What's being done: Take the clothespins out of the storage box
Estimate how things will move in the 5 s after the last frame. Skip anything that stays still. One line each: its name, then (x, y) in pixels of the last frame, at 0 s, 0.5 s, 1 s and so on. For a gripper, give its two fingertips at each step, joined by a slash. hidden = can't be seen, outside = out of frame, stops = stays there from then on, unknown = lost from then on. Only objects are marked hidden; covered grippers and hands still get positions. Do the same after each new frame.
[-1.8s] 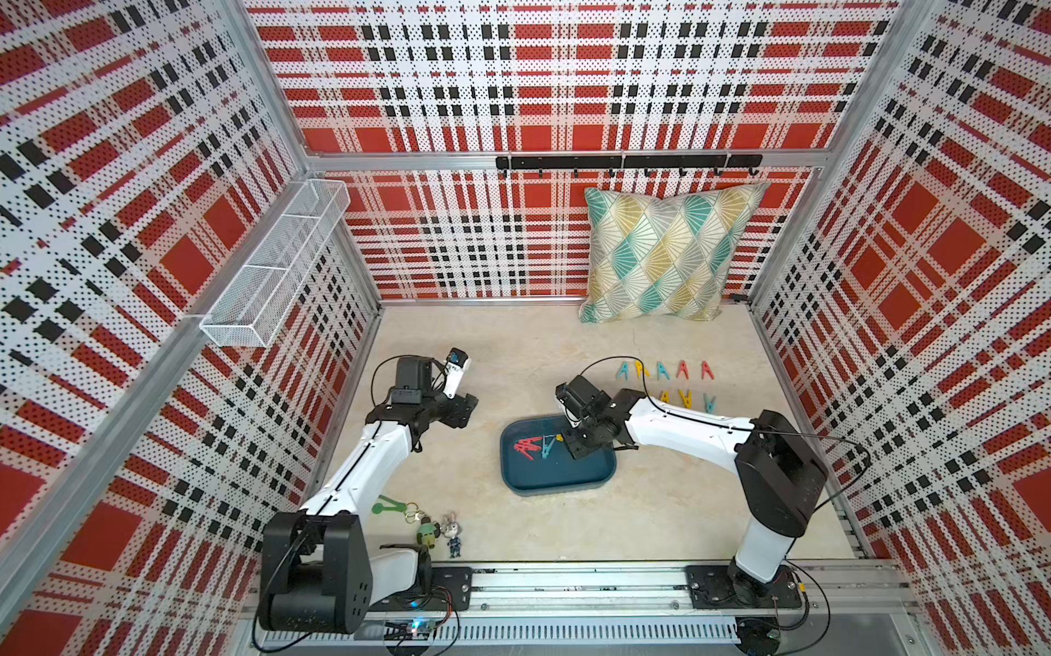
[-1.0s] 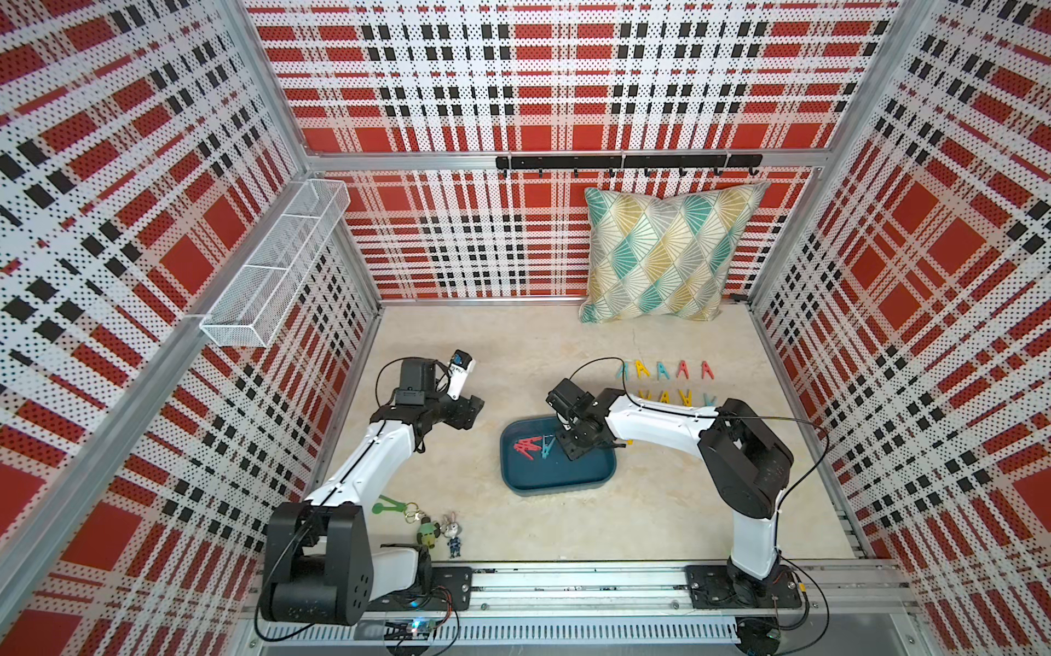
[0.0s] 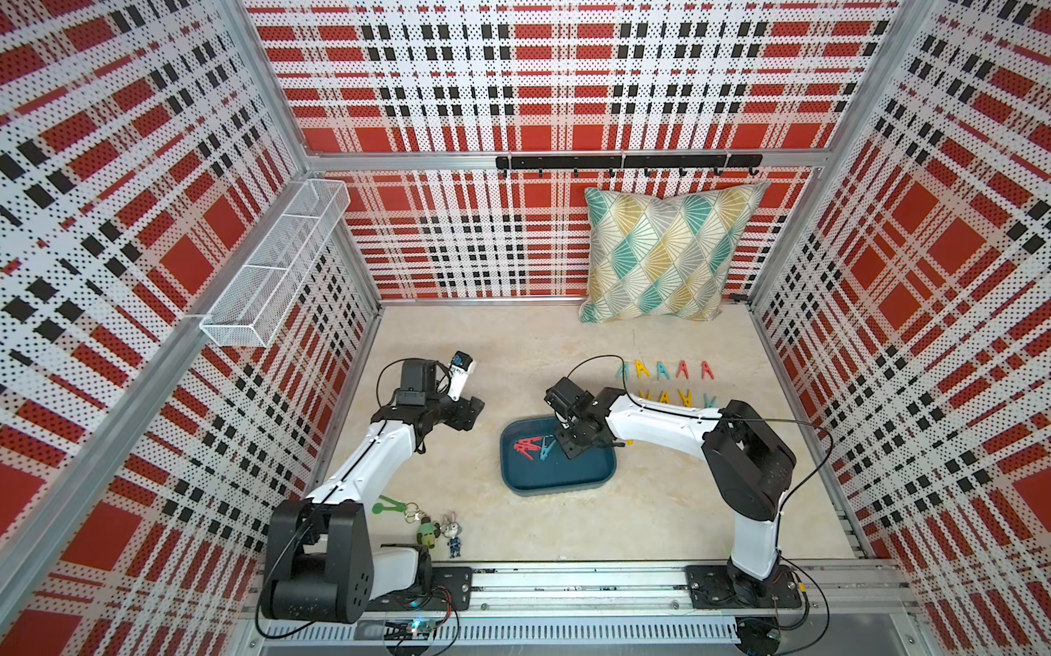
yellow clothespin: hidden hidden hidden (585, 408) hidden hidden hidden hidden (647, 431) hidden hidden
robot's right gripper: (565, 446)/(577, 438) (566, 450)/(577, 443) (569, 446)/(570, 444) (574, 417)/(576, 416) (647, 430)/(650, 430) (644, 442)/(646, 442) (640, 436)/(643, 437) (639, 425)/(649, 428) (593, 416)/(605, 416) (559, 437)/(573, 440) (550, 437)/(562, 442)

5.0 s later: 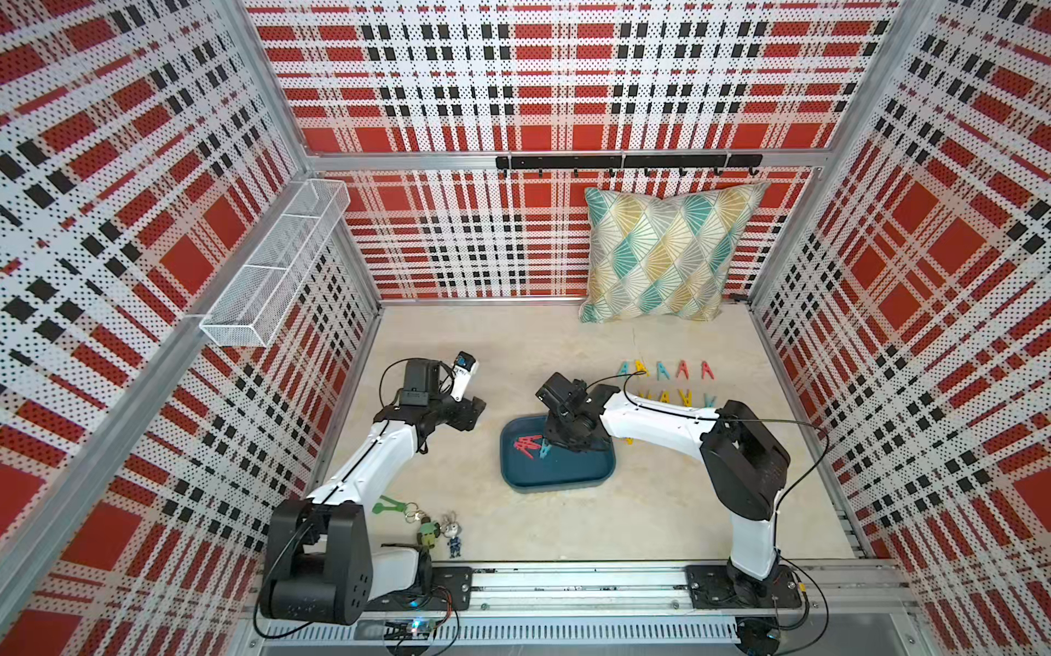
teal clothespin: (547, 444) (546, 446) (546, 448) (547, 450) (552, 451) (560, 428) (635, 416) (673, 435) (669, 436) (665, 431) (662, 431)
robot's right gripper: (550, 437)/(562, 442) (549, 441)/(561, 445) (547, 443)/(560, 447) (546, 444)/(555, 447) (555, 445)/(557, 446) (562, 416)/(564, 416) (653, 400)/(655, 400) (678, 427)/(681, 428) (669, 428)/(671, 428) (669, 424)/(671, 424) (665, 417)/(676, 418)

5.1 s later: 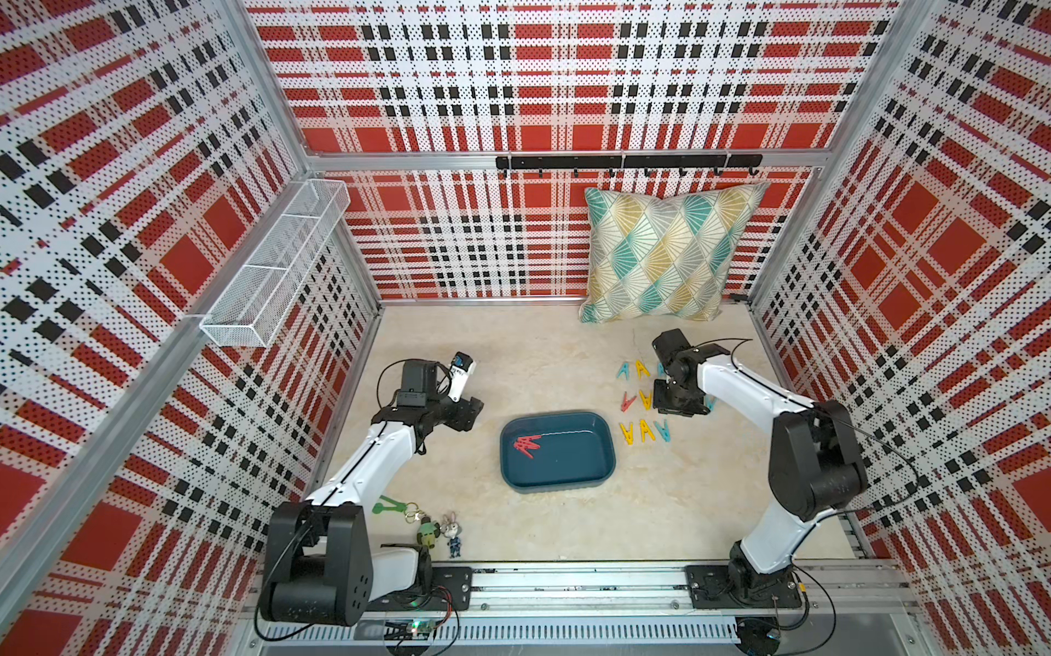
robot's right gripper: (666, 410)/(677, 411) (612, 397)/(625, 396) (541, 443)/(550, 437) (528, 449)/(536, 443) (528, 453)/(534, 448) (531, 448)/(533, 447) (533, 450)/(538, 447) (525, 452)/(534, 445) (523, 457)/(532, 450) stops

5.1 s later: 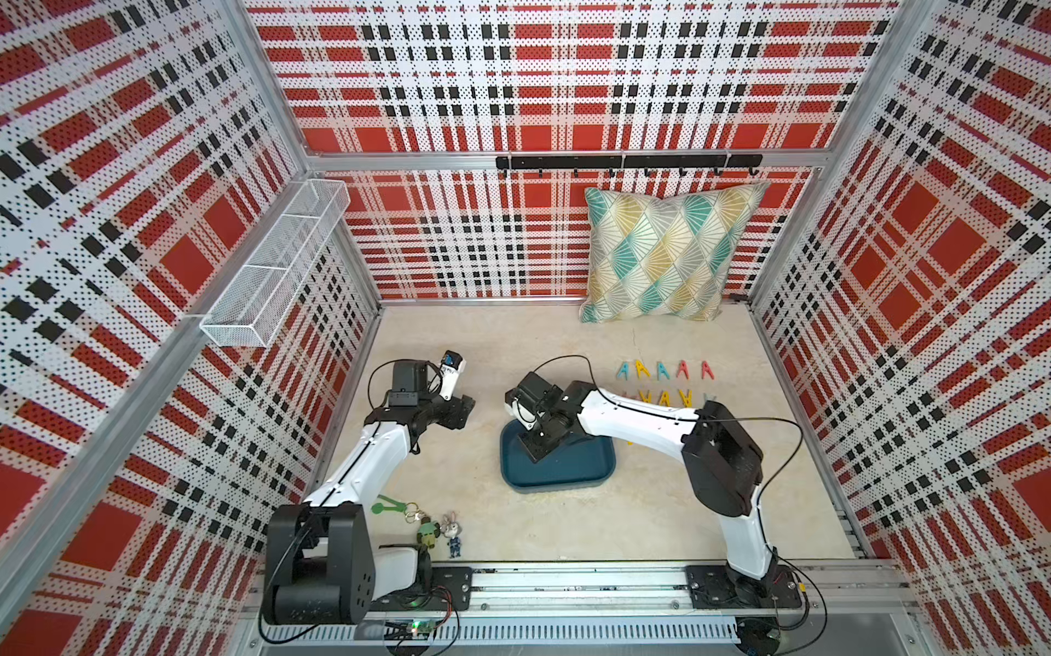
red clothespin: hidden (558, 415) hidden hidden hidden hidden (688, 430) (688, 430) hidden hidden hidden
robot's right gripper: (527, 452)/(528, 451) (558, 424)/(561, 423) (656, 423)/(658, 424) (681, 437)/(683, 438) (682, 435)/(684, 436) (679, 434)/(689, 437) (677, 407)/(689, 411) (608, 412)/(619, 409) (551, 445)/(561, 436) (536, 446)/(546, 437) (530, 448)/(539, 439)

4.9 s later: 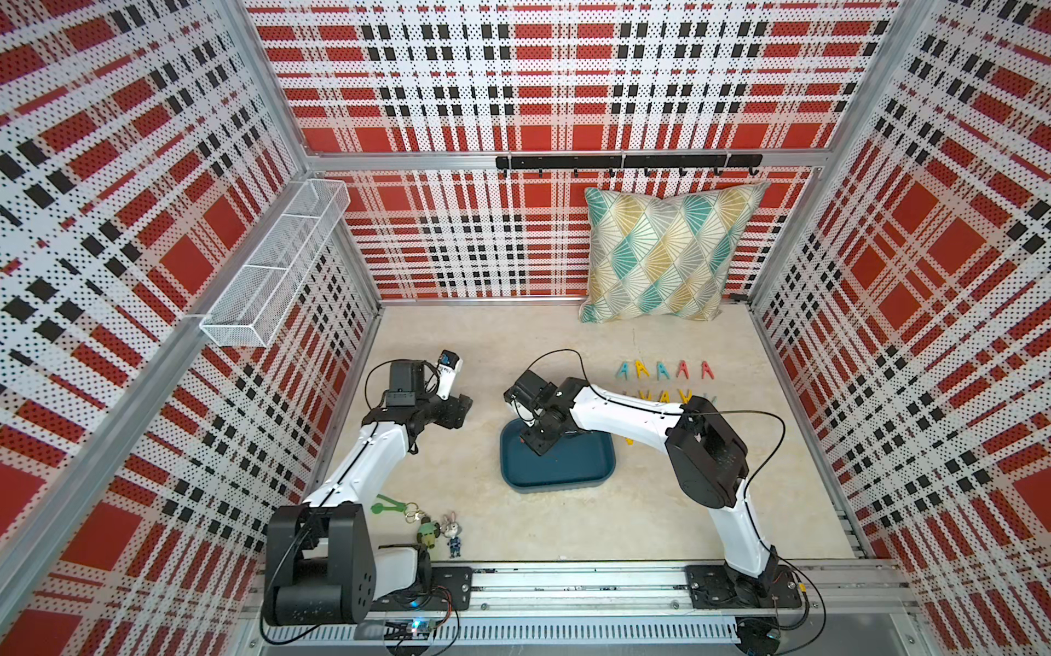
robot's right gripper: (531, 446)/(540, 438) (530, 451)/(538, 443) (532, 449)/(535, 446) (533, 449)/(535, 447) (540, 429)/(542, 427) (613, 412)/(615, 411) (683, 428)/(686, 428) (701, 436)/(704, 436) (711, 440)/(713, 440) stops

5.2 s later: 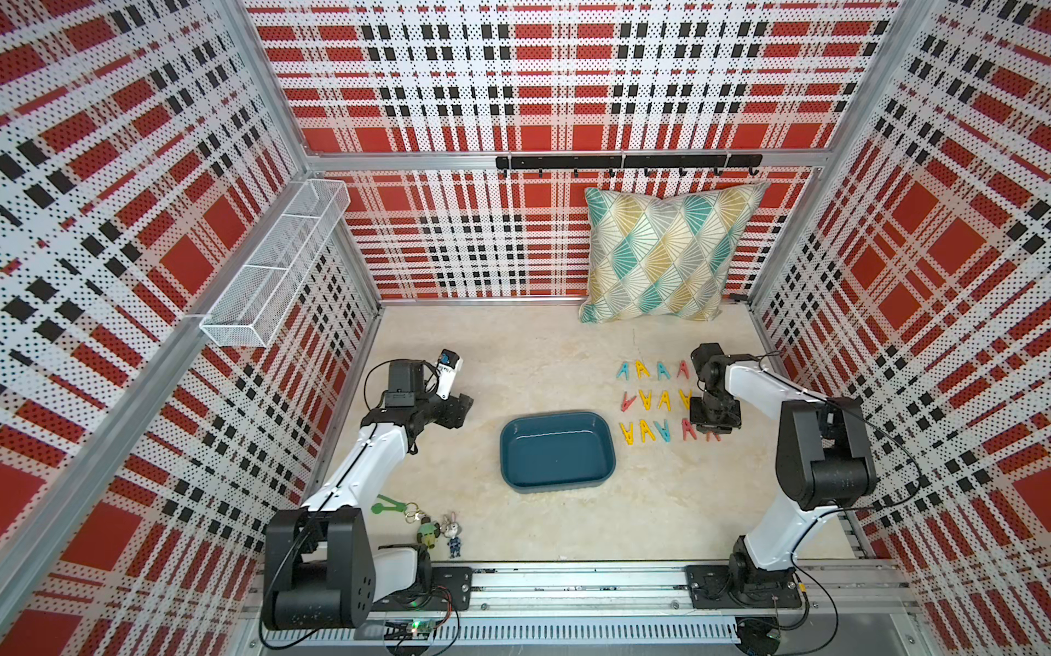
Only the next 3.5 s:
robot's left gripper: (446, 393)/(471, 402) (441, 389)/(468, 398) (423, 391)/(463, 397) (417, 388)/(458, 389) (410, 383)/(451, 380) stops
robot's right gripper: (706, 431)/(717, 432) (686, 385)/(710, 390) (671, 356)/(708, 360) (673, 356)/(711, 356) (674, 382)/(714, 378) stops

